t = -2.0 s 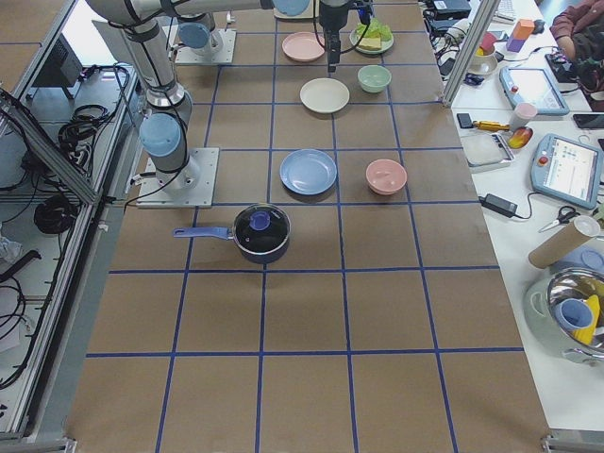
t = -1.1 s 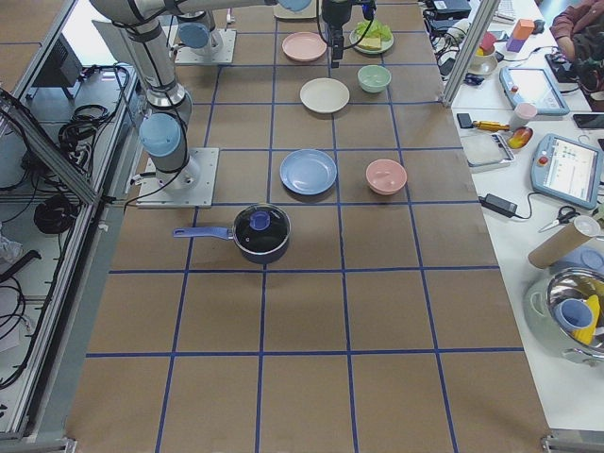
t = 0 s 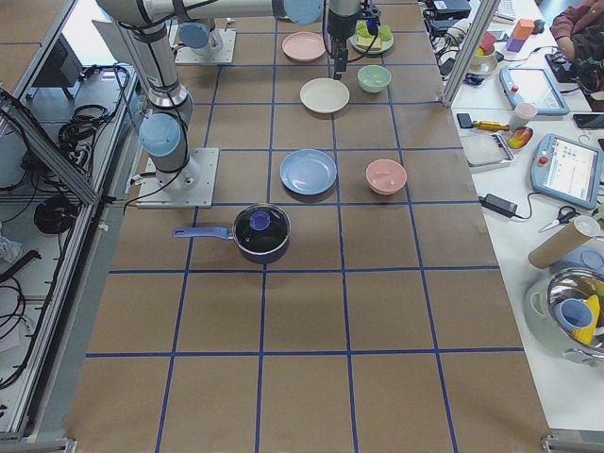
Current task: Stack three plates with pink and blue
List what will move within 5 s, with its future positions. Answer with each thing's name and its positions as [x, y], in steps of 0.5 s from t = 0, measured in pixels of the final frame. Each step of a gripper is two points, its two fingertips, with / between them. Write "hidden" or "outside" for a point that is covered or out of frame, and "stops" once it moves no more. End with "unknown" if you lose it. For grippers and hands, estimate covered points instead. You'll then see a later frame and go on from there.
pink plate: [304, 46] [304, 46] [304, 46] [304, 46] [304, 46] [305, 46] [306, 46] [307, 45] [314, 41] [320, 46] [322, 61]
robot's left gripper: outside outside [315, 9]/[315, 20] [308, 35]/[309, 47] [308, 44]/[308, 56] [307, 50]/[307, 61] [307, 57]/[307, 62] [308, 59]/[308, 59] [312, 52]/[312, 53] [326, 48]/[326, 49] [334, 67]/[334, 67]
robot's right gripper: [335, 61]/[338, 81] [340, 80]/[342, 102] [336, 110]/[340, 134] [329, 141]/[330, 166] [326, 164]/[327, 188] [322, 172]/[322, 195] [325, 172]/[324, 195] [322, 172]/[321, 193] [321, 172]/[321, 193] [320, 178]/[321, 196] [317, 182]/[318, 198]

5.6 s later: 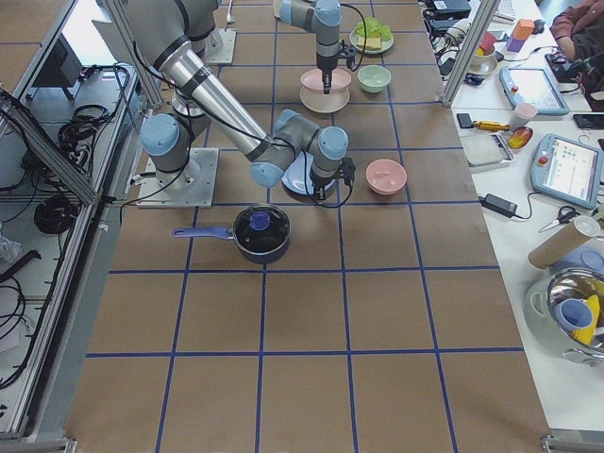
pink plate: [326, 79] [322, 86] [322, 89] stops
blue plate: [308, 172] [308, 172] [312, 169] [316, 166] [322, 158] [336, 131] [338, 115] [340, 99] [342, 88] stops
robot's left gripper: [327, 91]/[328, 92] [324, 97]/[324, 98] [323, 96]/[323, 104] [330, 77]/[330, 93] [331, 34]/[336, 48] outside/[332, 1] outside stops
robot's right gripper: [315, 186]/[316, 198] [314, 189]/[315, 196] [314, 193]/[314, 195] [319, 190]/[319, 191] [326, 180]/[326, 181] [332, 151]/[332, 152] [334, 127]/[334, 128] [335, 111]/[335, 111] [335, 101]/[335, 101] [333, 98]/[333, 98] [327, 103]/[327, 104]

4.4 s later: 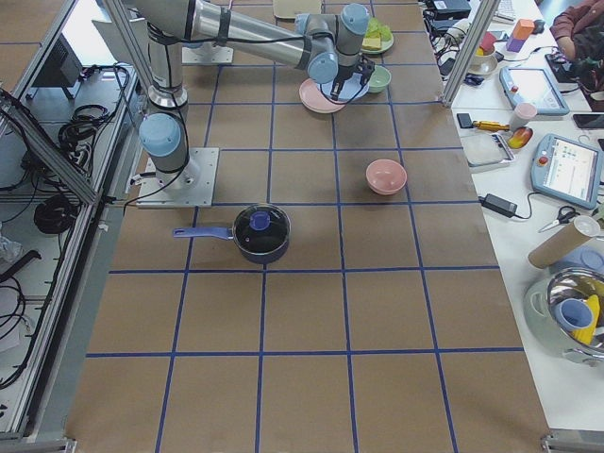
blue plate: [343, 85] [340, 86] [337, 87] [333, 89] [331, 89] [330, 89] stops
robot's right gripper: [334, 98]/[334, 98] [328, 102]/[328, 102] [326, 104]/[326, 104] [324, 101]/[323, 101] [322, 100]/[322, 100] [322, 102]/[321, 102] [321, 102]/[321, 102] [324, 98]/[321, 104] [329, 94]/[325, 105] [339, 87]/[335, 101] [340, 86]/[338, 102]

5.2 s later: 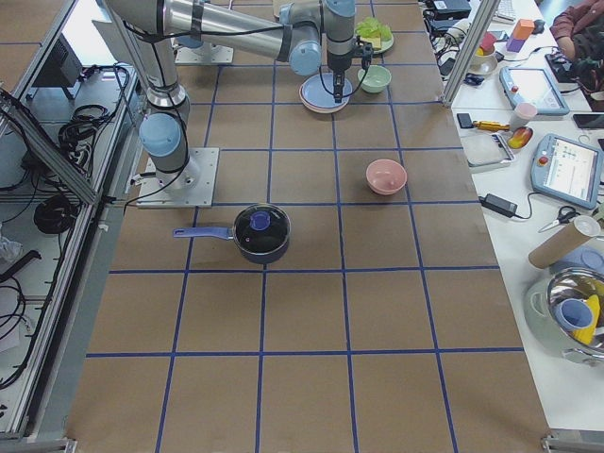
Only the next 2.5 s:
robot's right gripper: [339, 84]/[338, 101] [327, 72]/[326, 91] [317, 52]/[316, 72] [313, 48]/[313, 67] stops

